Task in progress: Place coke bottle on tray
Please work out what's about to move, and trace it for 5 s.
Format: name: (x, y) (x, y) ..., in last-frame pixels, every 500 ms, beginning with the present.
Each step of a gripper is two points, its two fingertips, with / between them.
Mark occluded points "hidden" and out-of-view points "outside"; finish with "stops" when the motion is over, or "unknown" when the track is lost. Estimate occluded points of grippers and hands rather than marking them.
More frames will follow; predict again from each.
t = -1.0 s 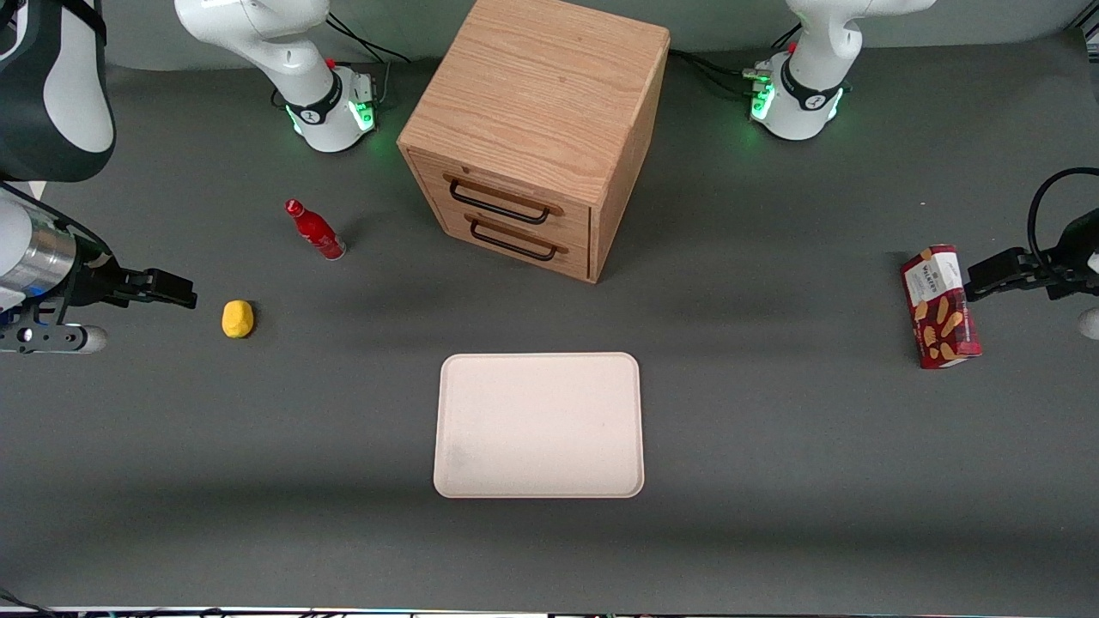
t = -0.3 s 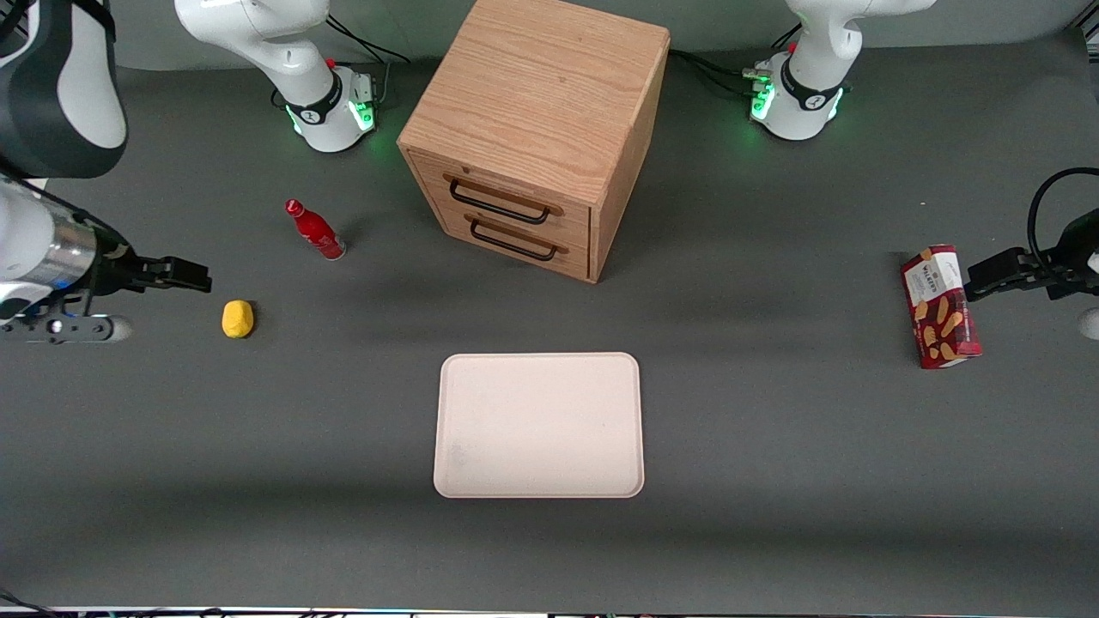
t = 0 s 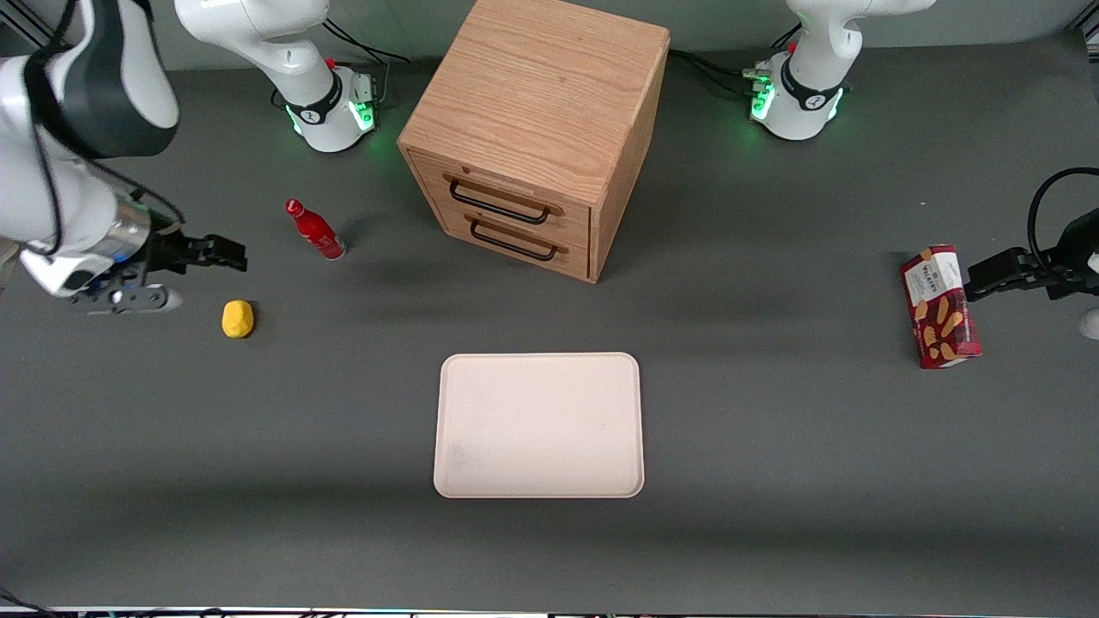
red coke bottle: (316, 230) (316, 230) (316, 230) (316, 230) (317, 230) (321, 232) (320, 233) (320, 251) (331, 310) (343, 370) (366, 426)
gripper: (188, 268)/(244, 266) (260, 224)/(308, 217) (281, 218)/(326, 211) (283, 216)/(328, 210) (287, 217)/(324, 211) (299, 216)/(315, 214) (299, 216)/(314, 214) (289, 228)/(305, 225) (246, 262)/(265, 260) (248, 338)/(270, 334) (332, 421)/(352, 415)

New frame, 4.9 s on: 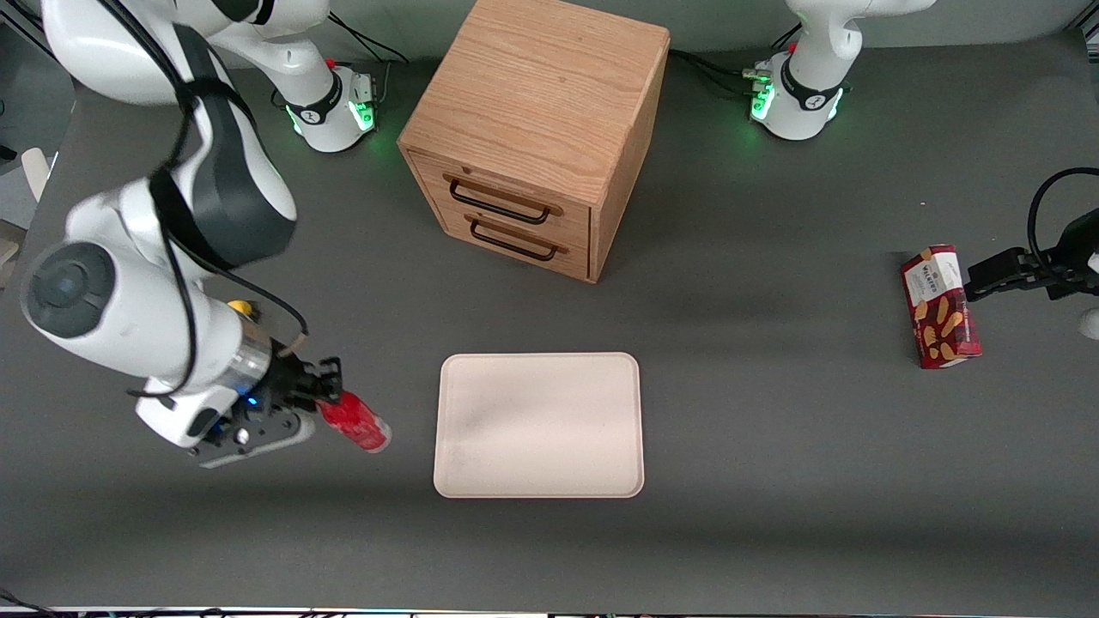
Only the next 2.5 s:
red coke bottle: (352, 419) (434, 461) (451, 460) (453, 461) (457, 470) (459, 474)
gripper: (317, 405)/(337, 399) (408, 451)/(426, 446) (424, 448)/(442, 443) (427, 448)/(445, 444) (411, 452)/(456, 442) (395, 455)/(448, 444)

